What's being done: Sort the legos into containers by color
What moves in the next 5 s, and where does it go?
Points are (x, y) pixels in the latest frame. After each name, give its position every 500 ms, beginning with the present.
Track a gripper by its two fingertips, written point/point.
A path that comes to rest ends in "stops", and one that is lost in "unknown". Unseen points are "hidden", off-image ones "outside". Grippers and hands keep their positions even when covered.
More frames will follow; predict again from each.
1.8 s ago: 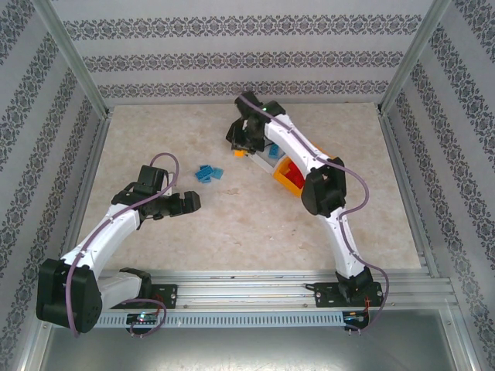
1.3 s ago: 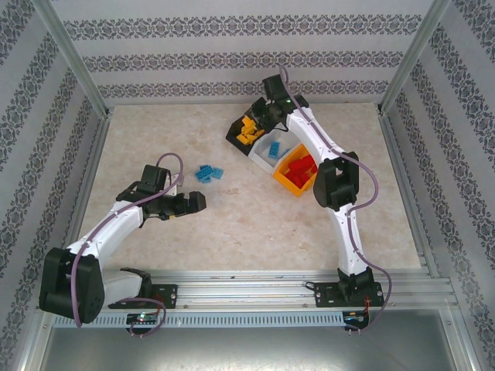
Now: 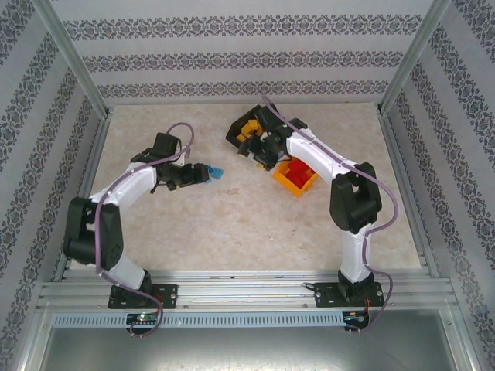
long blue lego brick: (204, 172) (204, 173) (204, 174) (205, 177) (204, 180) (203, 183) (216, 176) (244, 156) (277, 141) stops
robot's left gripper: (186, 183)/(205, 178) (189, 178)/(210, 173) (195, 177)/(215, 173) (199, 174)/(213, 170) (195, 180)/(209, 176) (195, 185)/(207, 180) (207, 176)/(215, 166) (240, 159)/(246, 147) (275, 142)/(281, 131) (273, 145)/(284, 126) (224, 142)/(240, 127)
robot's right gripper: (243, 155)/(258, 164) (253, 168)/(268, 177) (254, 174)/(270, 184) (253, 178)/(269, 188) (247, 177)/(263, 186) (236, 186)/(252, 195) (252, 172)/(266, 182) (288, 192)/(300, 206) (292, 197)/(305, 212) (293, 196)/(306, 211) (263, 183)/(279, 195)

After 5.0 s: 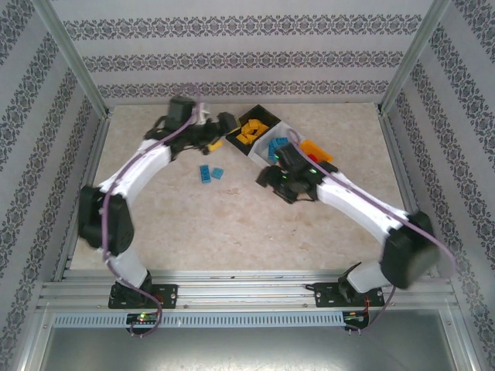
small square blue lego: (217, 173) (217, 173) (217, 173) (217, 174) (227, 178) (233, 180) (233, 179) (233, 180) (235, 180) (259, 158) (274, 144)
robot's left gripper: (222, 142)/(238, 127) (168, 191)/(190, 177) (163, 195)/(186, 183) (163, 196)/(187, 183) (165, 197)/(188, 185) (167, 199)/(190, 186) (167, 198)/(190, 186) (167, 200)/(190, 187) (167, 201)/(190, 188) (168, 202)/(191, 190) (176, 183)/(201, 176)
robot's right gripper: (262, 183)/(278, 194) (209, 166)/(226, 172) (215, 170)/(227, 177) (215, 173)/(225, 179) (223, 175)/(231, 180) (228, 172)/(241, 178) (228, 176)/(240, 180) (230, 179)/(241, 182) (234, 181)/(241, 182) (255, 160)/(261, 162) (272, 139)/(284, 146)

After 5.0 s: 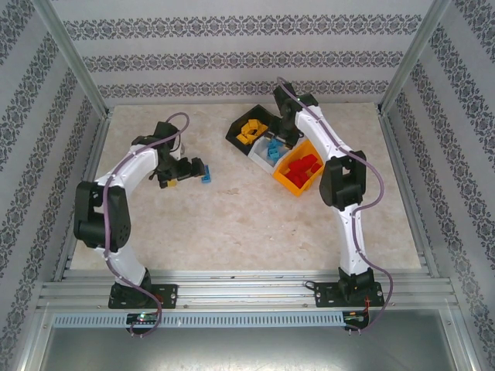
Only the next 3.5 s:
long blue lego brick: (205, 174) (205, 174) (204, 175) (238, 162) (280, 144) (289, 141) stops
robot's left gripper: (176, 184)/(201, 176) (193, 180)/(213, 178) (202, 178)/(208, 178) (234, 168)/(240, 165) (268, 142)/(281, 133) (234, 151)/(259, 145) (146, 189)/(174, 184) (132, 186)/(159, 181)
robot's right gripper: (272, 139)/(284, 146) (282, 174)/(295, 181) (279, 189)/(293, 197) (303, 199)/(314, 209) (303, 199)/(316, 211) (328, 184)/(346, 190) (327, 172)/(345, 174) (319, 168)/(345, 168)

